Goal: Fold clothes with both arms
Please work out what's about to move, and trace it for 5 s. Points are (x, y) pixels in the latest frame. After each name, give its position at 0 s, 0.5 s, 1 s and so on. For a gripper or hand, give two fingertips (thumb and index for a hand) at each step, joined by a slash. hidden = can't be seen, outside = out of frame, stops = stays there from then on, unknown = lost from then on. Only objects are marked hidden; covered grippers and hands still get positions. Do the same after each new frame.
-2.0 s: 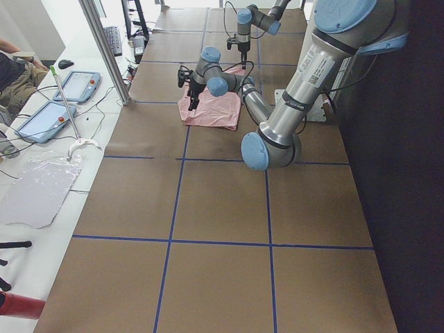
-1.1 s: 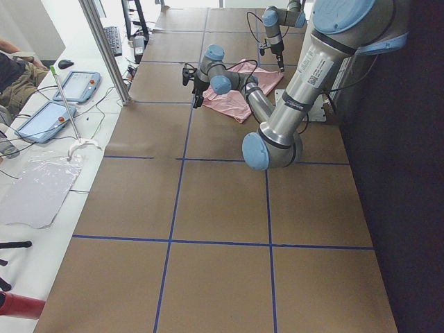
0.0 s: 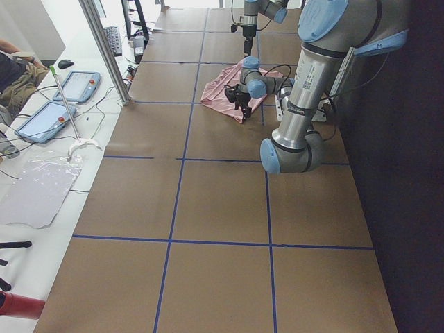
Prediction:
pink shirt: (240, 90) (240, 90) (240, 90) (240, 90) (237, 91) (233, 93) (228, 96) (221, 99) (215, 101) (208, 103) (206, 104)
robot's left gripper: (244, 121)/(237, 111) (246, 124)/(239, 114) (246, 125)/(240, 115) (243, 122)/(241, 119) (242, 119)/(242, 119) (232, 120)/(232, 119) (211, 122)/(211, 121) (188, 117)/(188, 117) (171, 115)/(171, 115) (164, 116)/(164, 116) (160, 119)/(160, 115)

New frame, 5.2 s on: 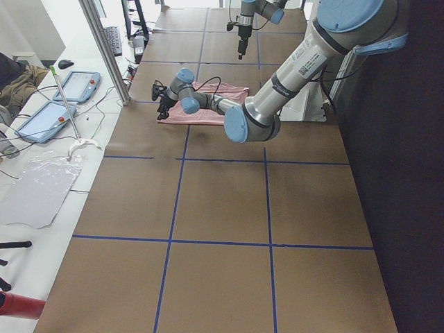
robot's left gripper: (159, 119)/(159, 112) (173, 120)/(172, 106) (210, 119)/(206, 106) (241, 121)/(234, 109) (250, 125)/(241, 115) (251, 128)/(243, 118) (251, 128)/(244, 119) (250, 127)/(245, 121) (249, 125)/(246, 122) (248, 120)/(248, 120) (248, 116)/(248, 116)

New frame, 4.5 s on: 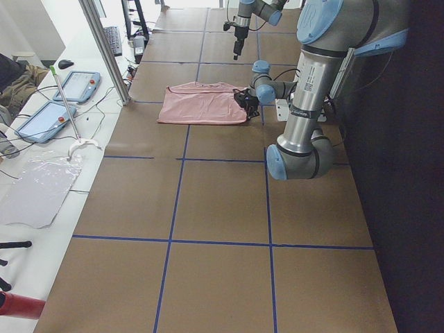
pink shirt: (204, 104) (204, 104) (204, 104) (204, 103) (204, 103) (204, 103) (204, 103) (205, 103) (206, 103) (211, 103) (215, 103)
robot's left gripper: (248, 120)/(248, 120) (248, 116)/(248, 116) (248, 116)/(248, 116) (248, 116)/(248, 115) (248, 116)/(248, 116) (249, 116)/(248, 116) (249, 116)/(248, 116) (248, 116)/(248, 116) (249, 113)/(249, 113) (255, 109)/(255, 109) (263, 106)/(263, 106)
robot's right gripper: (236, 61)/(239, 57) (239, 66)/(243, 62) (238, 82)/(244, 76) (237, 90)/(244, 82) (237, 93)/(244, 85) (237, 93)/(244, 86) (240, 92)/(242, 89) (241, 91)/(241, 90) (241, 89)/(241, 89) (244, 85)/(245, 85) (251, 84)/(251, 83)

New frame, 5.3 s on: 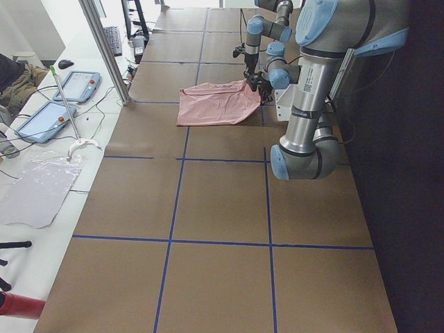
pink shirt: (218, 103) (213, 104) (211, 105) (207, 105) (203, 105) (198, 104) (195, 103) stops
human hand on the left: outside outside outside outside outside outside outside (21, 98)/(25, 103) (28, 91)/(32, 95) (34, 76)/(39, 82) (44, 65)/(49, 74)
robot's left gripper: (262, 105)/(262, 105) (248, 103)/(248, 103) (241, 105)/(240, 105) (234, 104)/(233, 104) (198, 110)/(197, 110) (178, 122)/(175, 113) (179, 122)/(176, 108) (170, 122)/(168, 107) (146, 141)/(148, 123) (135, 186)/(144, 166) (152, 229)/(166, 208)
robot's right gripper: (249, 84)/(250, 83) (237, 83)/(237, 82) (230, 82)/(231, 82) (222, 83)/(222, 83) (195, 86)/(195, 85) (176, 87)/(181, 85) (169, 81)/(178, 76) (167, 75)/(175, 70) (164, 48)/(169, 41) (185, 18)/(185, 10) (209, 8)/(208, 3)

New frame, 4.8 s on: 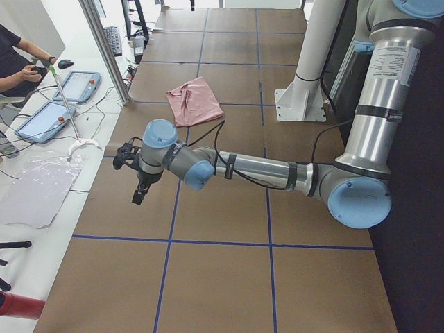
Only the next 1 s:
white and green reacher stick: (70, 114) (72, 113) (37, 73)
human hand on the left: (35, 67)/(40, 74) (54, 64)/(59, 74) (46, 59)/(52, 66)
robot's left gripper: (142, 211)/(154, 190) (166, 248)/(181, 225) (173, 267)/(185, 243)
robot's right gripper: (200, 10)/(199, 4) (213, 8)/(212, 3) (218, 10)/(217, 5)

